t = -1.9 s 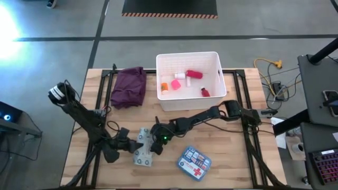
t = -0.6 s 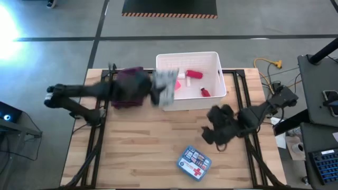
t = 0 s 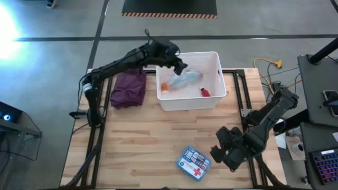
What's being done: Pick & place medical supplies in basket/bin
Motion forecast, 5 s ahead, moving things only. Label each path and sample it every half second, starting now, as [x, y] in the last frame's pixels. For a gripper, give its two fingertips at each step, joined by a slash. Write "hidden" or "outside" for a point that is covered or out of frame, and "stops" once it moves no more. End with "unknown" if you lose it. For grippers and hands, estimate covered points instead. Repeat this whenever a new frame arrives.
gray patterned pouch: [185, 79] [199, 88] stops
blue first aid kit: [194, 163] [194, 163] [194, 163] [194, 163] [187, 162] [192, 165] [193, 165] [191, 169] [188, 165] [187, 156] [187, 146]
robot's left gripper: [180, 60]/[186, 64] [170, 97]/[172, 107] [168, 154]/[170, 159] [167, 166]/[170, 169] [171, 168]/[174, 171] [180, 143]/[183, 146] [169, 152]/[173, 155] [173, 165]/[177, 166] [177, 164]/[181, 167] [179, 158]/[183, 161] [169, 148]/[173, 153]
robot's right gripper: [212, 148]/[220, 140] [211, 167]/[216, 158] [204, 165]/[208, 157] [210, 170]/[214, 163] [200, 164]/[204, 157] [194, 161]/[196, 155] [203, 164]/[208, 157] [199, 173]/[203, 167] [189, 168]/[192, 162] [190, 167]/[193, 160] [189, 152]/[190, 147]

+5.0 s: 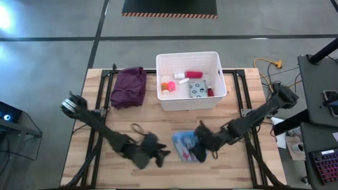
blue first aid kit: [187, 146] [194, 76] [184, 79] [180, 85] [176, 92] stops
robot's left gripper: [169, 148]/[173, 153] [148, 126]/[150, 131] [155, 112]/[156, 117] [136, 103]/[135, 108] [127, 102]/[126, 105] [127, 111]/[123, 117] [129, 110]/[126, 116] [131, 112]/[127, 118] [133, 112]/[130, 118] [135, 111]/[134, 117] [136, 112]/[135, 118]
robot's right gripper: [189, 152]/[190, 147] [193, 75]/[196, 74] [182, 77]/[188, 75] [196, 68]/[204, 66] [211, 87]/[218, 83] [214, 107]/[213, 97] [212, 126]/[208, 117] [218, 122]/[213, 112] [221, 124]/[216, 114] [218, 126]/[214, 117] [217, 126]/[214, 117]

